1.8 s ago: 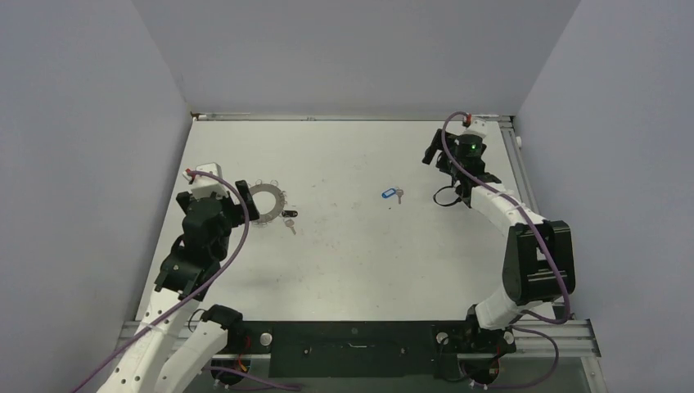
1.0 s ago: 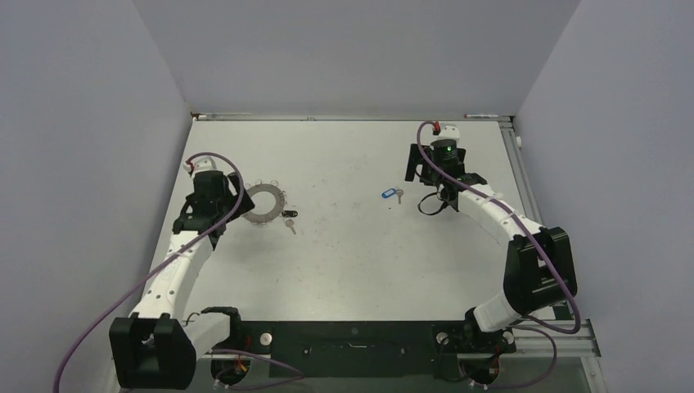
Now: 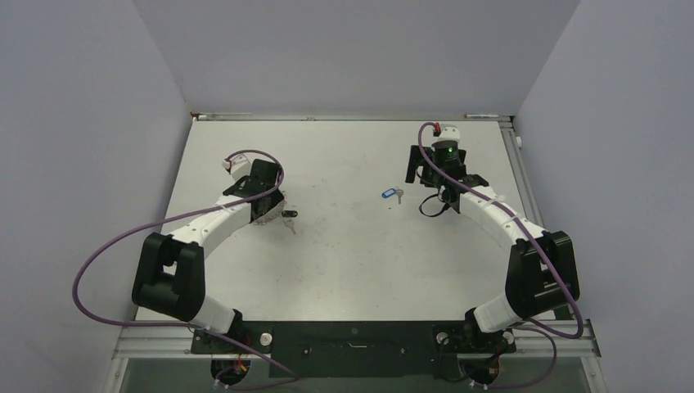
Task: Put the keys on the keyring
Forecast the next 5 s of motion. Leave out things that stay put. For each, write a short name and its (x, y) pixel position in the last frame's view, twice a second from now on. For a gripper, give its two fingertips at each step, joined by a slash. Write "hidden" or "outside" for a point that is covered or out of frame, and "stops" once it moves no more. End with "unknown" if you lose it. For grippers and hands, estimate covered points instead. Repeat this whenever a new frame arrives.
large flat metal keyring with small loops: (264, 202) (264, 202) (264, 202) (265, 203) (270, 206) (285, 219) (304, 234) stops
key with black tag: (290, 220) (290, 220) (290, 220) (288, 216) (294, 215) (311, 226) hidden hidden hidden hidden (330, 253)
robot's left gripper: (260, 207)/(272, 198) (266, 210)/(275, 203) (264, 217)/(273, 210) (267, 216)/(271, 213) (272, 218)/(274, 217) (293, 235)/(295, 234) (324, 254)/(326, 254) (318, 249)/(351, 253) (249, 218)/(287, 219) (246, 223)/(281, 223) (245, 222)/(280, 223)
robot's right gripper: (409, 173)/(441, 175) (406, 174)/(438, 176) (404, 178)/(435, 179) (403, 179)/(434, 180) (401, 180)/(432, 181) (395, 183)/(425, 182) (401, 201)/(431, 201) (388, 216)/(417, 211) (348, 251)/(372, 237) (313, 251)/(327, 241) (318, 248)/(326, 241)

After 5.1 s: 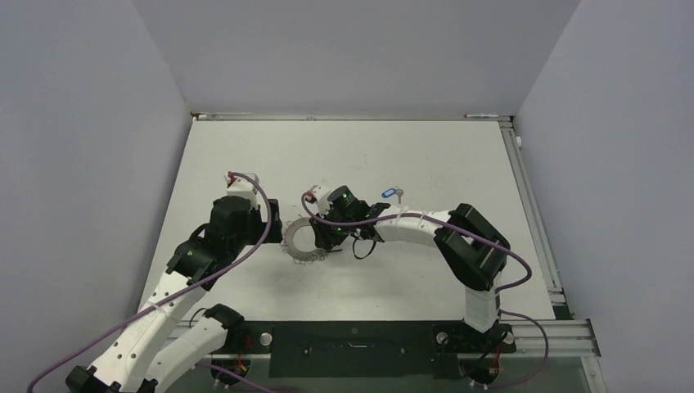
large flat metal keyring with small loops: (306, 239) (306, 239) (306, 239) (306, 239) (306, 239) (306, 240) (306, 243) (305, 243) (310, 239) (314, 240) (323, 239)
robot's left gripper: (245, 222)/(280, 223) (245, 222)/(280, 223) (245, 223)/(280, 224) (245, 223)/(280, 224) (245, 223)/(280, 224) (245, 223)/(280, 224) (245, 223)/(280, 224) (245, 223)/(280, 224) (245, 223)/(280, 224) (248, 219)/(281, 223) (261, 216)/(290, 226)
robot's right gripper: (316, 246)/(322, 239) (311, 257)/(315, 252) (314, 254)/(317, 251) (315, 251)/(318, 247) (312, 255)/(316, 250) (311, 257)/(314, 253) (308, 262)/(310, 258) (309, 261)/(310, 259) (317, 256)/(318, 254) (317, 248)/(318, 246) (328, 236)/(330, 233)

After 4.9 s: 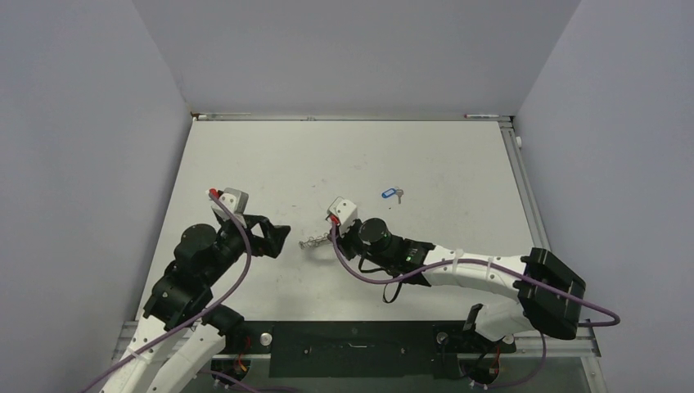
large flat metal keyring with small loops: (322, 239) (332, 240) (343, 246) (333, 263) (332, 267) (331, 270) (331, 272) (333, 263) (336, 260) (336, 259) (331, 257)
robot's left gripper: (259, 216)/(289, 226) (283, 215)/(303, 230) (310, 219)/(319, 235) (325, 231)/(327, 243) (328, 242)/(329, 252) (330, 244)/(331, 253) (329, 242)/(330, 255) (327, 243)/(328, 256) (330, 244)/(330, 252) (332, 249)/(333, 256) (333, 253)/(333, 255)
robot's right gripper: (328, 236)/(330, 234) (335, 233)/(337, 230) (346, 235)/(348, 232) (339, 254)/(341, 250) (337, 257)/(338, 253) stops

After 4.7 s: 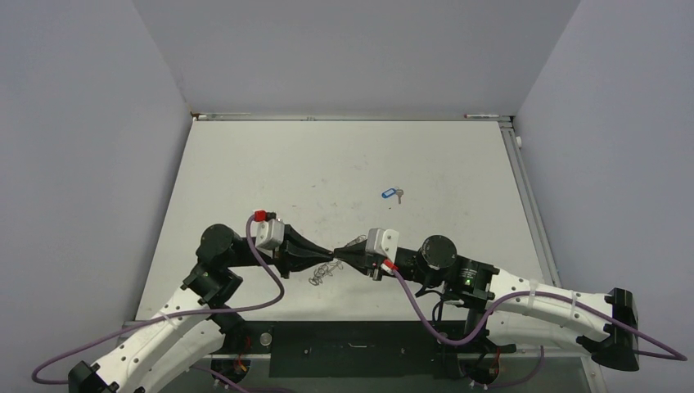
large flat metal keyring with small loops: (335, 259) (328, 255) (320, 246) (312, 230) (305, 225) (309, 232) (313, 235) (318, 237) (318, 234) (323, 230) (329, 228)
key with black tag: hidden hidden (332, 228) (320, 214) hidden hidden hidden hidden hidden hidden hidden
robot's left gripper: (333, 254)/(333, 257) (331, 245)/(331, 247) (320, 220)/(322, 221) (305, 206)/(307, 207) (299, 207)/(300, 207) (302, 209)/(304, 209) (308, 214)/(310, 215) (312, 216)/(314, 217) (315, 218)/(316, 219) (316, 214)/(318, 214) (316, 216)/(323, 220)
robot's right gripper: (332, 255)/(333, 251) (334, 254)/(342, 233) (331, 248)/(348, 224) (301, 241)/(325, 221) (298, 229)/(303, 225) (312, 224)/(315, 222) (314, 239)/(330, 218) (314, 240)/(330, 211) (314, 231)/(325, 211) (315, 223)/(318, 219) (321, 221)/(324, 216)

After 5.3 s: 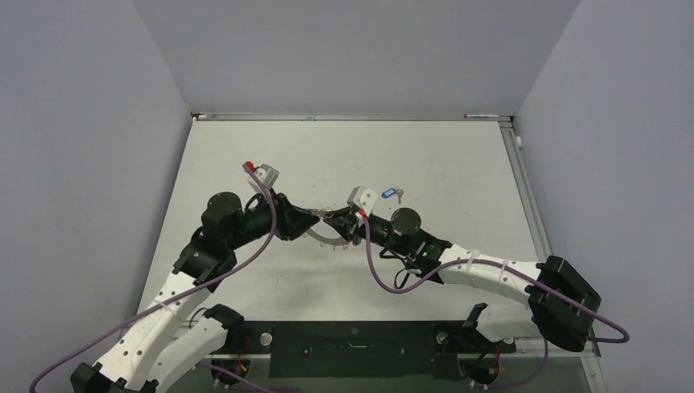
large flat metal keyring with small loops: (330, 227) (328, 227) (327, 228) (326, 228) (326, 227) (325, 225) (322, 225) (319, 228) (313, 233) stops
robot's right gripper: (324, 218)/(326, 214) (324, 217)/(326, 213) (323, 218)/(325, 214) (323, 217)/(325, 213) (322, 215)/(325, 211) (320, 216)/(323, 211) (319, 215)/(321, 211) (316, 217)/(318, 213) (312, 224)/(314, 219) (311, 235)/(320, 213) (319, 233)/(331, 206)

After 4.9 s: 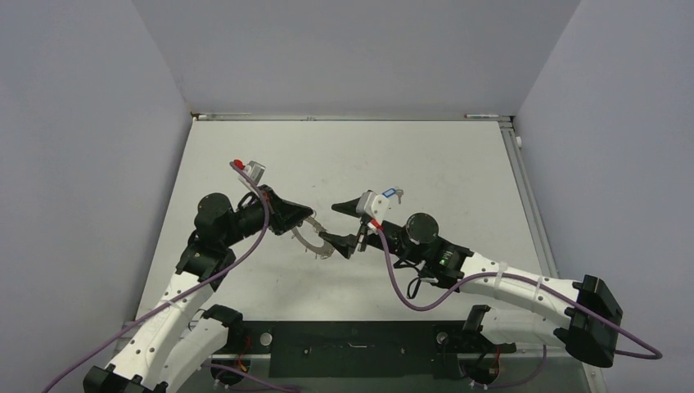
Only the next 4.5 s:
large flat metal keyring with small loops: (310, 235) (312, 234) (314, 228) (315, 223) (316, 220) (318, 216) (316, 215) (311, 218) (306, 220) (305, 219)
robot's right gripper: (319, 233)/(331, 207) (311, 229)/(324, 206) (305, 222)/(315, 207) (306, 216)/(309, 211) (307, 215)/(310, 211) (313, 214)/(316, 210) (314, 209)/(318, 205) (311, 211)/(314, 207) (305, 214)/(308, 210) (304, 216)/(307, 212)

